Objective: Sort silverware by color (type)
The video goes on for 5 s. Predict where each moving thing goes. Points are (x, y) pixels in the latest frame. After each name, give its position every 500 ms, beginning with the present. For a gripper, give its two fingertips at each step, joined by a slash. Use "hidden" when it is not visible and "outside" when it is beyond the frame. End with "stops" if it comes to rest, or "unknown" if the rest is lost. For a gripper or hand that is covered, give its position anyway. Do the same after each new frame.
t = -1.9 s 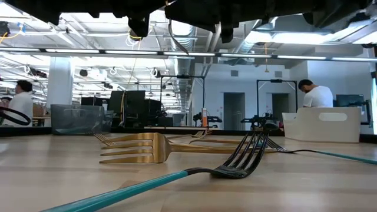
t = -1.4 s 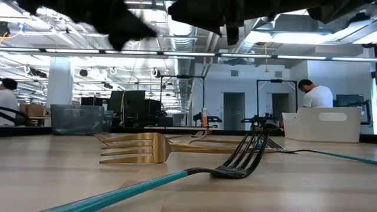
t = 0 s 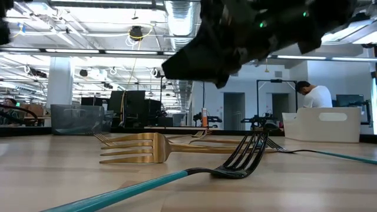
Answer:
gold fork: (206, 140) (206, 140) (206, 140) (206, 140) (206, 140) (207, 140) (209, 140) (190, 97) (171, 54) (164, 37) hidden
robot's left gripper: outside (78, 58)/(73, 49) (89, 81)/(87, 79) (95, 79)/(95, 77) (98, 80)/(98, 77) (100, 77)/(101, 75) (106, 78)/(109, 76) (116, 67)/(122, 63) (138, 30)/(142, 22) (151, 19)/(154, 8) (152, 15)/(152, 14)
robot's right gripper: (164, 67)/(167, 75) (166, 122)/(170, 125) (181, 131)/(184, 130) (201, 144)/(203, 141) (201, 122)/(202, 120) (218, 140)/(218, 138) (223, 145)/(224, 144) (167, 78)/(168, 79) (156, 29)/(157, 31) (156, 23)/(156, 25) (156, 23)/(157, 28)

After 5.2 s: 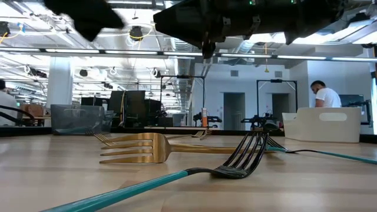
gold fork: (205, 134) (205, 134) (205, 134) (205, 134) (205, 134) (205, 134) (203, 134) (196, 134) (191, 134) stops
robot's left gripper: (125, 25)/(125, 24) outside outside outside (53, 13)/(49, 3) (76, 68)/(79, 65) (79, 72)/(84, 68) (80, 72)/(84, 68) (86, 70)/(91, 67) (89, 71)/(93, 68) (90, 70)/(94, 67)
robot's right gripper: (156, 19)/(158, 28) (156, 24)/(159, 33) (157, 34)/(160, 43) (158, 41)/(161, 49) (176, 80)/(183, 82) (199, 111)/(206, 112) (203, 131)/(210, 132) (199, 141)/(206, 140) (178, 122)/(184, 123) (176, 128)/(181, 129) (180, 134)/(185, 134)

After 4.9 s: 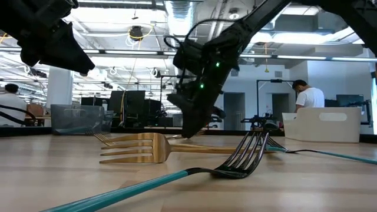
gold fork: (187, 148) (187, 148) (190, 148) (193, 147) (183, 94) (182, 39) (182, 38) (182, 38) (110, 29) hidden hidden
black fork with teal handle: (265, 145) (265, 145) (269, 145) (273, 146) (277, 150) stops
robot's left gripper: (89, 71)/(93, 67) (106, 55)/(108, 50) (111, 57)/(113, 53) (114, 59)/(117, 55) (114, 60)/(117, 55) (120, 56)/(122, 53) (170, 38)/(173, 31) (175, 22)/(178, 13) (147, 11)/(147, 11) outside outside
robot's right gripper: (183, 136)/(188, 136) (190, 121)/(189, 121) (213, 145)/(207, 144) (214, 159)/(213, 158) (182, 98)/(183, 98) (181, 39)/(181, 41) (175, 31)/(175, 32) (176, 25)/(176, 27) (174, 40)/(176, 49) (174, 59)/(177, 70) (169, 77)/(174, 84)

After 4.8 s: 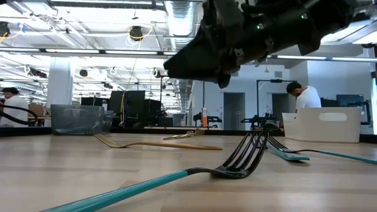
gold fork: (157, 144) (157, 144) (157, 144) (157, 144) (152, 99) (147, 54) (145, 43) (151, 45) hidden hidden hidden
robot's left gripper: outside outside (56, 35)/(48, 27) (77, 18)/(74, 9) (93, 37)/(95, 30) (99, 47)/(104, 41) (117, 38)/(121, 32) (124, 33)/(130, 28) (127, 34)/(127, 34) outside outside
robot's right gripper: (165, 66)/(170, 75) (169, 95)/(174, 100) (145, 138)/(152, 136) (153, 153)/(159, 151) (138, 114)/(140, 115) (147, 60)/(148, 60) (140, 40)/(142, 40) (148, 43)/(150, 43) (147, 45)/(151, 45) (142, 38)/(153, 40) (143, 53)/(155, 55)

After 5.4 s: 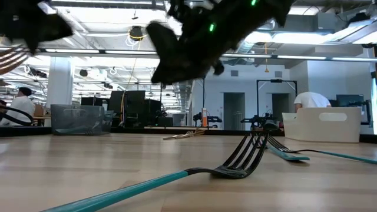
gold fork: (180, 136) (180, 136) (180, 136) (179, 136) (174, 135) (160, 132) (159, 135) (146, 128) (95, 89) (44, 50) (9, 36)
robot's left gripper: (29, 56)/(10, 46) (155, 59)/(156, 57) (181, 111)/(186, 111) (178, 137)/(183, 138) (176, 143)/(177, 143) (172, 127)/(172, 127) (164, 131)/(168, 133) (157, 138)/(157, 138) (121, 59)/(121, 59) (43, 16)/(43, 16) outside
robot's right gripper: (153, 82)/(164, 84) (197, 64)/(205, 66) (241, 86)/(248, 84) (261, 97)/(268, 98) (260, 93)/(266, 95) (255, 89)/(262, 91) (255, 88)/(261, 90) (253, 85)/(260, 88) (247, 85)/(252, 88) (244, 82)/(248, 85) (243, 82)/(248, 85)

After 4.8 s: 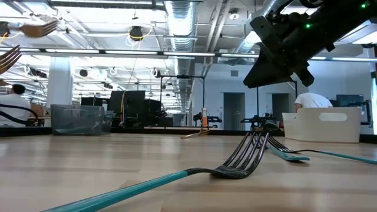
gold fork: (13, 27) (4, 46) (3, 52) stops
robot's left gripper: outside outside outside (80, 46)/(83, 44) (169, 66)/(173, 64) (192, 107)/(197, 106) (189, 132)/(194, 133) (195, 127)/(199, 127) (193, 131)/(196, 132) (189, 134)/(192, 134) (172, 140)/(174, 142)
robot's right gripper: (244, 82)/(248, 85) (243, 82)/(248, 85) (241, 82)/(249, 87) (237, 92)/(245, 96) (248, 98)/(255, 101) (255, 96)/(262, 100) (256, 97)/(263, 101) (260, 98)/(266, 102) (260, 98)/(267, 102) (260, 98)/(267, 103) (265, 97)/(271, 102)

